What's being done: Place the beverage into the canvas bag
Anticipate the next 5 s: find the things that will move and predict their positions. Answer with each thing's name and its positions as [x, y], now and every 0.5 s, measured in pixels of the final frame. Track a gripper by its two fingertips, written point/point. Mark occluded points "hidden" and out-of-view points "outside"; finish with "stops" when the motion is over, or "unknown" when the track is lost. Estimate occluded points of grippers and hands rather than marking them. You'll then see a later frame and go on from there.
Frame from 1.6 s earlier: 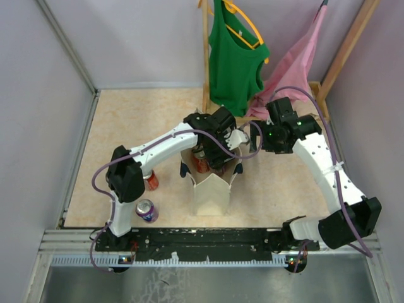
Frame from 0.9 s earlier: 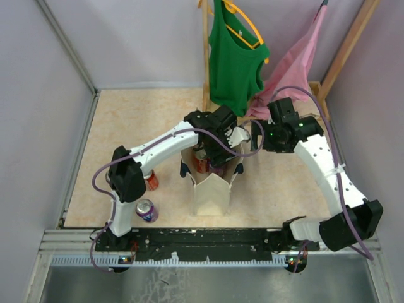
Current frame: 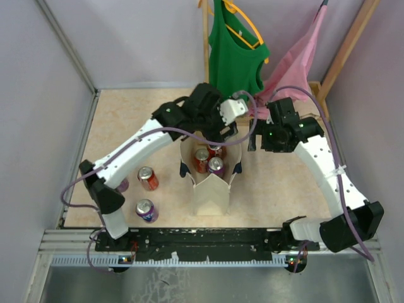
red soda can: [148, 179] [148, 179] [148, 179] [148, 179] [166, 161] [196, 130] [215, 141] [203, 166] [201, 175] stops
robot's left gripper: [214, 120]/[224, 139] [149, 108]/[168, 120] [140, 158]/[157, 170] [139, 172]/[153, 182] [140, 168]/[152, 176] [154, 74]/[168, 85] [206, 127]/[211, 143] [200, 159]/[203, 173] [195, 164]/[199, 178] stops

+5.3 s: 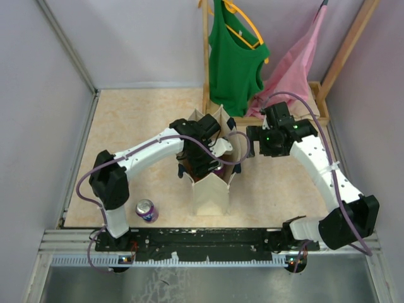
purple soda can: hidden [117, 181] [117, 181] [117, 181] [117, 181] [117, 181] [117, 181] [117, 181] [128, 172] [179, 127] [215, 146]
robot's left gripper: [196, 163]/[201, 177] [195, 162]/[201, 178] [196, 157]/[202, 174] [195, 148]/[201, 165] [197, 128]/[206, 145] [124, 87]/[146, 98] [104, 156]/[126, 157] [106, 176]/[127, 178] [110, 179]/[125, 181] [135, 74]/[150, 82] [204, 139]/[208, 155]

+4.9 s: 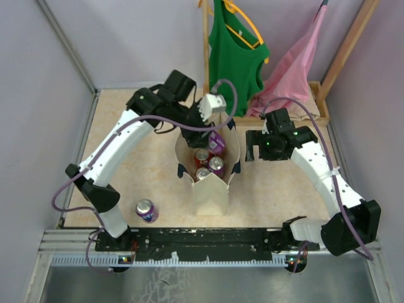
purple soda can: [215, 141] [218, 169] [217, 177] [218, 179] hidden hidden hidden hidden hidden hidden hidden
robot's left gripper: [202, 131]/[208, 146] [211, 156]/[213, 173] [211, 168]/[211, 185] [212, 172]/[211, 188] [210, 180]/[209, 194] [210, 176]/[211, 190] [202, 172]/[205, 186] [202, 172]/[205, 186] [202, 172]/[205, 186] [205, 169]/[208, 183] [212, 175]/[213, 190]
robot's right gripper: [247, 160]/[270, 159] [247, 162]/[270, 162] [248, 166]/[270, 166] [248, 166]/[270, 166] [248, 166]/[271, 166] [248, 166]/[271, 166] [249, 164]/[271, 164] [243, 138]/[262, 139] [229, 141]/[245, 142] [238, 153]/[239, 153] [241, 153]/[242, 153]

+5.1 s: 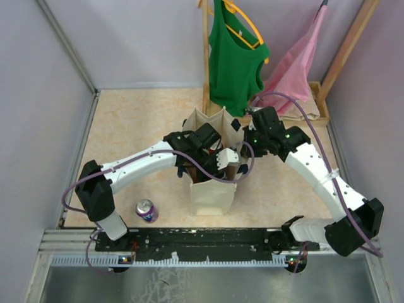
robot's left gripper: [214, 174]/[215, 189] [211, 175]/[212, 190] [212, 181]/[212, 197] [215, 182]/[214, 198] [217, 186]/[216, 202] [217, 188]/[215, 203] [218, 185]/[216, 205] [219, 173]/[219, 194] [180, 115]/[194, 135] [151, 158]/[163, 177] [144, 186]/[151, 207]

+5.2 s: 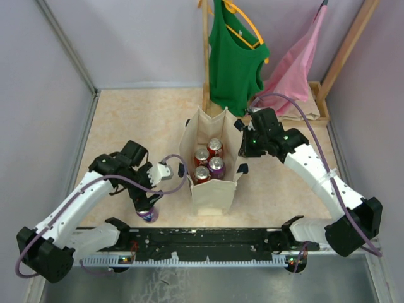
purple soda can: [147, 211] [147, 211] [147, 211] [149, 199] [155, 166] [169, 101] [211, 123] hidden hidden hidden hidden
robot's left gripper: [145, 189]/[151, 209] [143, 195]/[149, 215] [142, 199]/[148, 218] [144, 202]/[149, 215] [149, 159]/[157, 173] [157, 95]/[170, 109] [202, 114]/[209, 132] [199, 135]/[205, 151] [194, 126]/[201, 140] [195, 131]/[202, 144] [197, 132]/[204, 145]
robot's right gripper: [240, 153]/[240, 153] [240, 153]/[240, 153] [240, 153]/[240, 153] [241, 154]/[241, 154] [241, 154]/[241, 154] [242, 156]/[242, 156] [242, 157]/[243, 157] [243, 157]/[244, 157] [246, 159]/[246, 159] stops

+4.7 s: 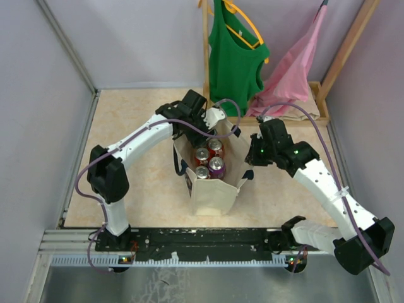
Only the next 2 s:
robot's left gripper: [196, 132]/[203, 145] [197, 132]/[204, 145] [196, 130]/[206, 147] [195, 114]/[207, 133] [192, 133]/[201, 153]
robot's right gripper: [247, 159]/[247, 159] [247, 160]/[248, 160] [247, 160]/[248, 160] [247, 160]/[249, 160] [235, 148]/[257, 148]

